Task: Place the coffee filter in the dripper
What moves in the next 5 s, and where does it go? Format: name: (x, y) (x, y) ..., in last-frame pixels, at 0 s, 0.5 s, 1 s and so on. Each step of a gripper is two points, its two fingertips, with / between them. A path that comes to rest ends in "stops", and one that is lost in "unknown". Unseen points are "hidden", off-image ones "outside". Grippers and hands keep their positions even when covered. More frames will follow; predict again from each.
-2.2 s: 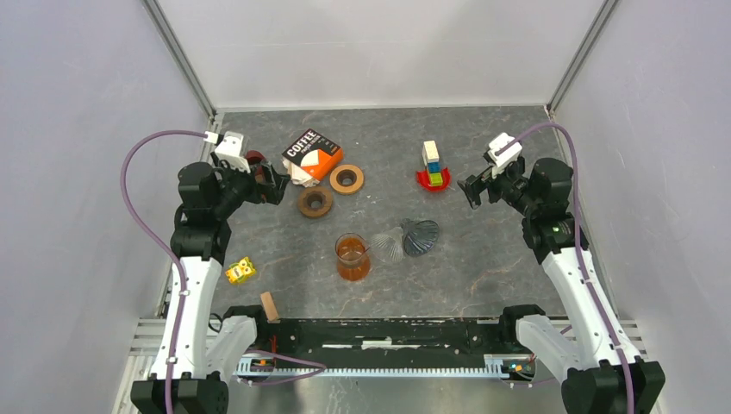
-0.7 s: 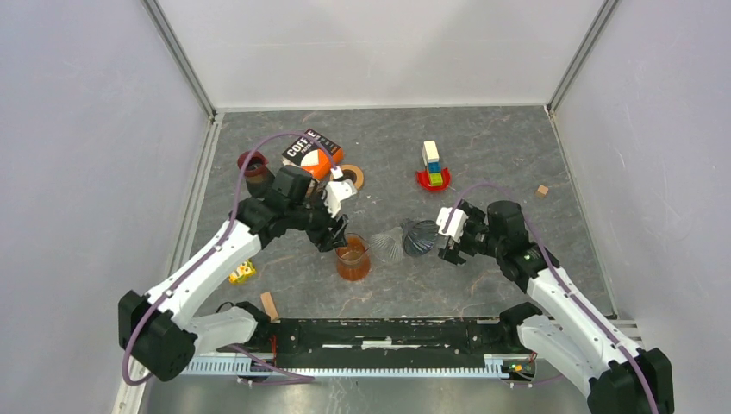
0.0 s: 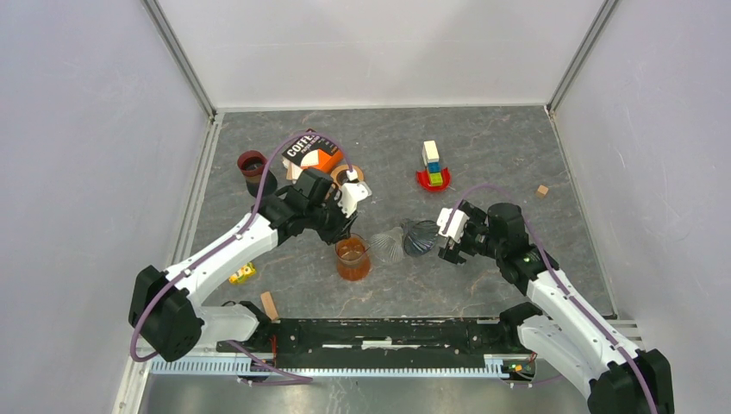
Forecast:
robot's left gripper: (346, 231)/(349, 235) (343, 237)/(343, 237) (325, 226)/(341, 247) (298, 196)/(322, 210) (314, 205)/(331, 218) (317, 201)/(331, 213) (318, 207)/(324, 212) (328, 220)/(332, 230) (341, 258)/(342, 269) stops

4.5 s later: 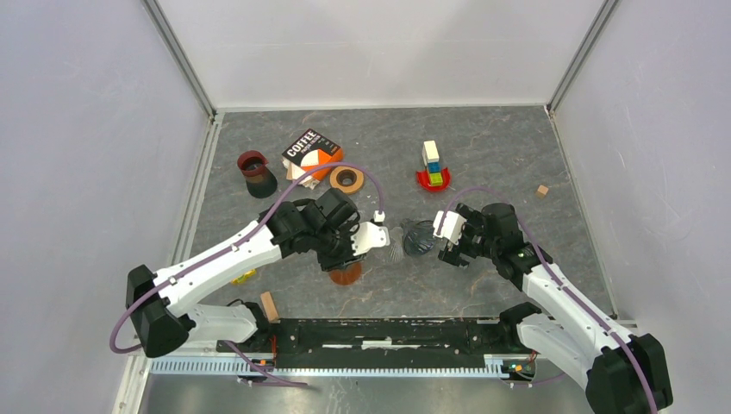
dark ribbed dripper: (419, 237) (419, 237) (419, 237) (419, 238) (412, 216) (404, 191) (399, 192) (398, 192) (367, 201) (349, 217) (341, 229)
clear ribbed dripper: (387, 245) (387, 245) (387, 245) (387, 245) (384, 244) (380, 243) (387, 247) (407, 250) (412, 249) hidden hidden
robot's left gripper: (344, 256)/(345, 266) (343, 258)/(344, 268) (343, 250)/(346, 275) (345, 234)/(350, 264) (339, 206)/(354, 232) (364, 182)/(383, 201) (381, 172)/(394, 182) (388, 181)/(388, 181) (351, 189)/(351, 189) (338, 210)/(338, 210) (335, 221)/(335, 221)
robot's right gripper: (444, 251)/(455, 220) (444, 251)/(455, 221) (436, 242)/(447, 212) (424, 227)/(431, 207) (425, 204)/(425, 204) (420, 177)/(420, 177) (413, 177)/(413, 177) (410, 178)/(413, 175) (396, 219)/(394, 181) (368, 251)/(359, 233) (355, 245)/(355, 245)

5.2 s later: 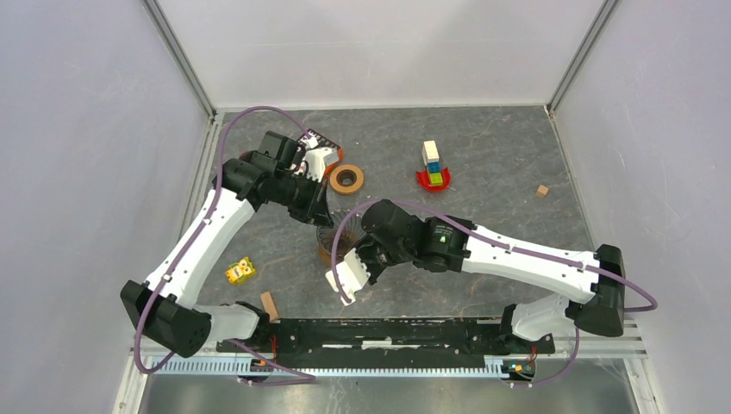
robot's left gripper: (332, 225)/(332, 225) (329, 234)/(329, 234) (330, 234)/(330, 234) (330, 233)/(330, 233) (330, 233)/(330, 233) (328, 230)/(331, 232) (307, 195)/(331, 212) (285, 178)/(300, 179) stops
robot's right gripper: (353, 248)/(353, 248) (350, 257)/(350, 257) (348, 258)/(348, 258) (347, 259)/(347, 259) (347, 259)/(346, 257) (357, 263)/(347, 243) (357, 248)/(348, 220) (379, 232)/(375, 204) (386, 243)/(383, 215) stops

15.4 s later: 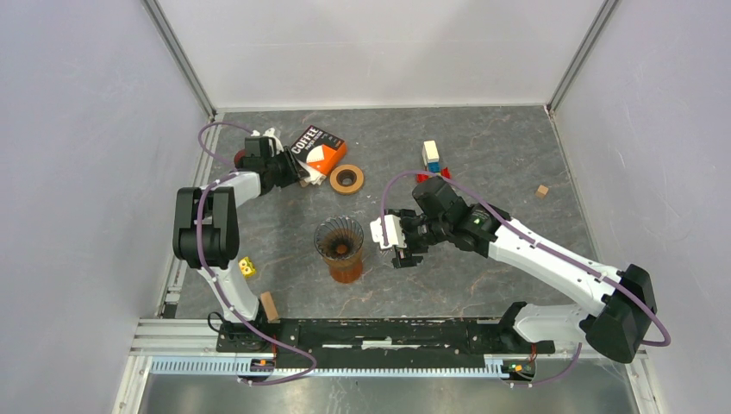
white paper coffee filter: (308, 173) (308, 172) (306, 170) (305, 168) (304, 169) (303, 172) (295, 177) (278, 215) (250, 234) (242, 237) (242, 237)
robot's left gripper: (301, 177)/(308, 174) (306, 176)/(309, 174) (303, 173)/(303, 173) (302, 169)/(302, 169) (299, 176)/(299, 176) (295, 175)/(295, 175) (287, 177)/(287, 177) (288, 173)/(288, 173) (272, 193)/(296, 203) (243, 224)/(269, 236) (244, 240)/(266, 249)
robot's right gripper: (392, 260)/(385, 231) (392, 260)/(385, 231) (392, 260)/(385, 231) (392, 261)/(385, 231) (392, 261)/(386, 231) (393, 263)/(386, 233) (391, 255)/(385, 225) (375, 219)/(376, 185) (377, 224)/(379, 192) (384, 232)/(385, 200) (388, 238)/(388, 206)

